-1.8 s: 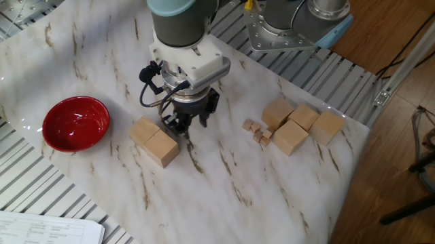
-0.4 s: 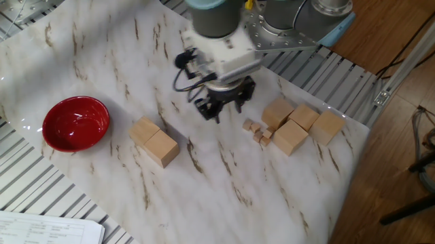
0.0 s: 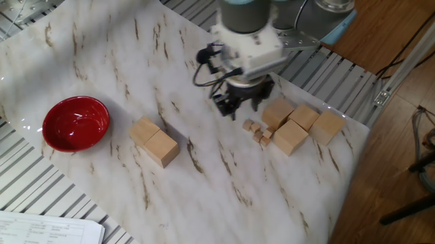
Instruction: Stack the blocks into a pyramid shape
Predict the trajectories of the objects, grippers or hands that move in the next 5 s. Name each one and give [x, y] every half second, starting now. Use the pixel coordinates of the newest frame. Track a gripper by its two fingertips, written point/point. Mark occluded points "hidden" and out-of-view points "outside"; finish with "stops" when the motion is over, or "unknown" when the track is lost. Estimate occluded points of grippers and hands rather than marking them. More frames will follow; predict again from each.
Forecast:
gripper: [256, 107]/[236, 116] [276, 105]/[255, 114] [289, 107]/[266, 118] [297, 106]/[274, 124] [297, 108]/[274, 128] [291, 105]/[269, 125] [285, 102]/[264, 122] [281, 96]/[262, 117] [284, 92]/[266, 115] [287, 89]/[266, 112] [290, 91]/[269, 113]

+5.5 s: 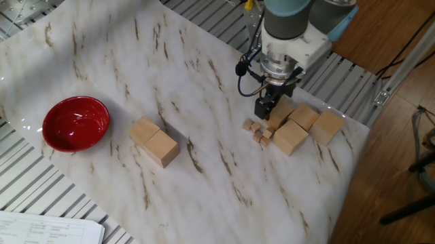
large wooden cube: [277, 113] [277, 113] [277, 113] [279, 112] [281, 110] [280, 103] [268, 103] [250, 115] [241, 117] [238, 119] [236, 122]
gripper: [290, 94]/[269, 116] [289, 97]/[269, 118] [287, 100]/[270, 118] [284, 105]/[273, 115] [286, 103]/[277, 110] [282, 97]/[280, 99] [270, 97]/[270, 98] [254, 109]/[253, 110] [242, 113]/[242, 114] [233, 116]/[233, 116] [235, 120]/[235, 120]

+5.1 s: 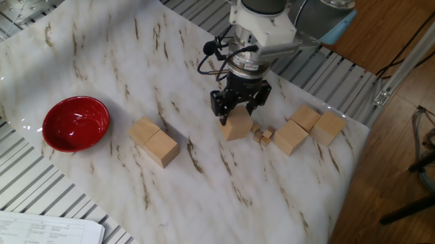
large wooden cube: [236, 123] [232, 127] [224, 131] [212, 136] [203, 138] [197, 137] [196, 139] [195, 141] [194, 144] [191, 150] [186, 155]
gripper: [236, 120]/[236, 120] [233, 122]/[232, 123] [222, 127]/[222, 127] [212, 132]/[211, 132] [200, 134]/[200, 134] [196, 133]/[196, 133] [200, 134]/[199, 134] [195, 138]/[195, 138] [196, 141]/[195, 141] [191, 148]/[191, 149] [186, 152]/[186, 152]

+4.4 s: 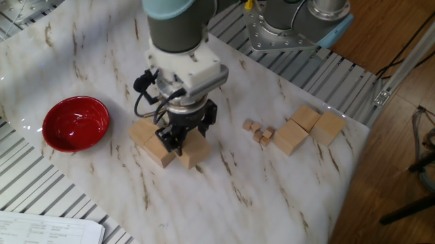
large wooden cube: [192, 149] [187, 155] [181, 155] [180, 157] [179, 159] [177, 162] stops
gripper: [194, 145]/[193, 145] [189, 151]/[188, 152] [183, 152]/[182, 152] [180, 154]/[180, 154] [179, 156]/[179, 157] [178, 160]/[178, 160] [179, 161]/[178, 162] [181, 159]/[180, 159] [181, 160]/[180, 160] [180, 161]/[180, 162] [181, 161]/[177, 165]

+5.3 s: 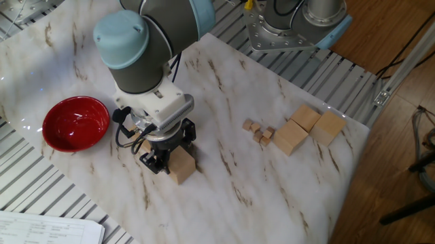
gripper: [182, 161]/[177, 166] [183, 157]/[175, 166] [186, 155]/[173, 168] [188, 151]/[171, 169] [189, 149]/[170, 169] [193, 143]/[169, 167] [199, 133]/[174, 157] [219, 131]/[193, 150] [207, 146]/[207, 146] [201, 145]/[201, 145] [209, 147]/[209, 147]

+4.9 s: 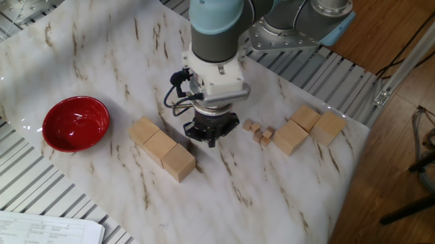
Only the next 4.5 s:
gripper: [213, 144]/[212, 144] [201, 150]/[200, 150] [211, 149]/[210, 148] [233, 148]/[233, 147] [266, 148]/[266, 148] [288, 140]/[287, 140] [284, 125]/[283, 125] [278, 115]/[278, 115] [274, 117]/[274, 116] [266, 119]/[265, 119]

